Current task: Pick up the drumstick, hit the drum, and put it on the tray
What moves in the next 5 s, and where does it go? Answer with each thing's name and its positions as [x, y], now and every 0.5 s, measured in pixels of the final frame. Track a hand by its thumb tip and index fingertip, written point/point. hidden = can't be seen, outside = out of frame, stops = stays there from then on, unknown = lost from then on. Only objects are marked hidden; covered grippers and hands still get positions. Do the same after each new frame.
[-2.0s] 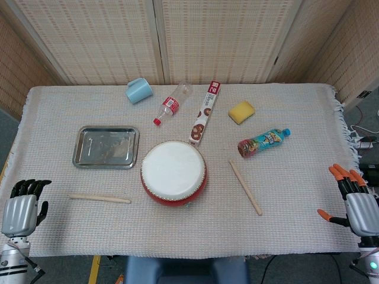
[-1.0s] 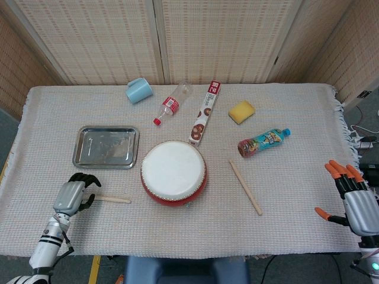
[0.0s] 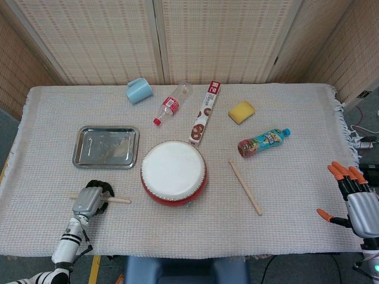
wooden drumstick: [99, 198] [101, 197] [100, 197] [91, 192] [91, 189] [89, 192] [86, 193] [87, 195] [91, 196] [94, 195] [98, 195]
left robot hand: [107, 202]/[113, 196] [107, 200]/[113, 196] [106, 201]/[112, 198] [97, 195]/[101, 183] [89, 191]/[98, 185] [93, 191]/[101, 189] [95, 191]/[104, 188] [101, 194]/[109, 187] [100, 189]/[116, 189] [88, 177]/[117, 195] [95, 180]/[119, 201]
right robot hand: [317, 209]/[328, 166] [318, 210]/[329, 166] [319, 210]/[330, 166] [318, 210]/[329, 167] [320, 209]/[332, 165] [320, 209]/[332, 165] [321, 209]/[333, 166] [322, 209]/[335, 165] stops

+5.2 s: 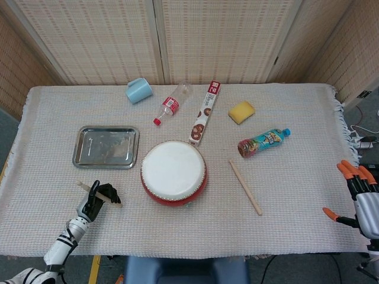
wooden drumstick: [99, 195] [100, 196] [104, 196] [108, 199] [111, 201] [114, 201] [119, 190] [110, 193] [104, 197] [110, 205] [114, 206]
left robot hand: [98, 181]/[120, 203] [106, 183]/[124, 206] [115, 188]/[125, 208] [128, 198]/[126, 207] [134, 203]/[126, 206] [136, 204]/[126, 205] [134, 202]/[125, 204] [130, 201]/[119, 202] [125, 201]/[114, 202] [130, 211]/[120, 211] [127, 209]/[120, 214]

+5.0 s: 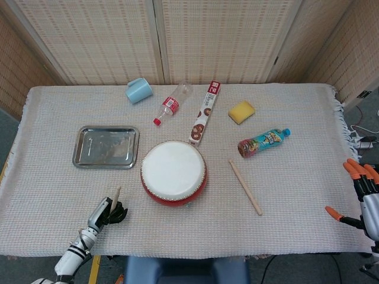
wooden drumstick: [114, 206] [107, 200] [110, 180] [116, 165] [124, 162] [128, 159] [129, 157] [130, 160] [129, 156] [131, 153] [134, 154]
left robot hand: [127, 209]/[120, 214] [116, 202]/[110, 206] [109, 182]/[106, 186] [111, 167]/[109, 171] [120, 164]/[118, 168] [125, 161]/[122, 165] [125, 159]/[122, 165] [127, 161]/[124, 166] [126, 157]/[123, 163] [127, 155]/[123, 162] [130, 156]/[126, 163]
right robot hand: [326, 207]/[343, 163] [328, 205]/[346, 161] [329, 202]/[348, 157] [330, 200]/[349, 155] [331, 200]/[351, 156] [333, 201]/[355, 156] stops

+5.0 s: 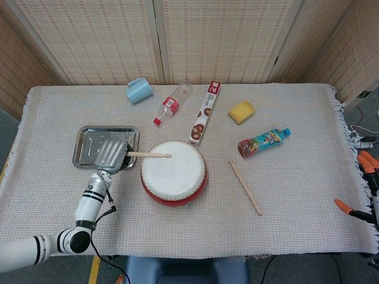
wooden drumstick: [134, 154] [136, 158] [135, 153] [136, 153] [137, 156] [139, 160] [130, 145] [122, 140] [118, 140] [120, 144] [122, 148]
left robot hand: [130, 156]/[126, 163] [131, 159]/[128, 164] [131, 154]/[127, 162] [132, 154]/[128, 162] [132, 158]/[128, 163] [135, 161]/[131, 166] [126, 147]/[122, 153] [116, 143]/[114, 145] [111, 145]/[114, 137] [110, 150]/[115, 127] [104, 152]/[105, 119]
right robot hand: [335, 200]/[358, 156] [336, 200]/[359, 156] [335, 200]/[358, 156] [335, 200]/[358, 156] [333, 203]/[352, 158] [329, 210]/[341, 166] [327, 210]/[339, 166] stops

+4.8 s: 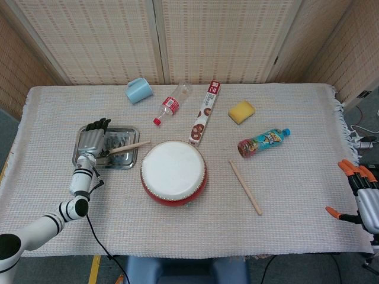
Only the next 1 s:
left robot hand: [109, 152]/[111, 120] [98, 151]/[95, 118] [61, 184]/[57, 151]

